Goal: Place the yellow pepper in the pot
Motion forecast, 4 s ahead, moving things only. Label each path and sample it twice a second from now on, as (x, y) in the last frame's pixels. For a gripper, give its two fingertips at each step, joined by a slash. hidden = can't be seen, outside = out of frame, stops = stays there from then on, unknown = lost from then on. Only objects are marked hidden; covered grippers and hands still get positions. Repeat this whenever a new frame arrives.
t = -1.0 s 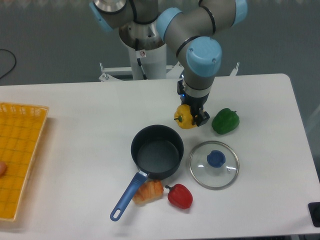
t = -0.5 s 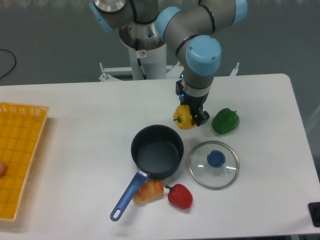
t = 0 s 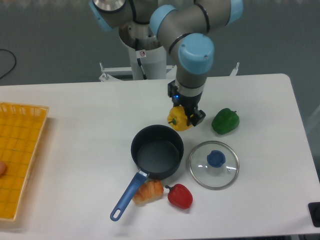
yellow bell pepper: (179, 118) (172, 127) (165, 140) (160, 146) (157, 151) (158, 151) stops
gripper: (189, 122)/(178, 109) (182, 129)/(170, 118) (174, 141)/(160, 132) (168, 149)/(154, 141) (165, 153)/(151, 146) (163, 154)/(148, 146) (164, 155)/(145, 145) (165, 155)/(144, 144) (172, 157)/(150, 143)

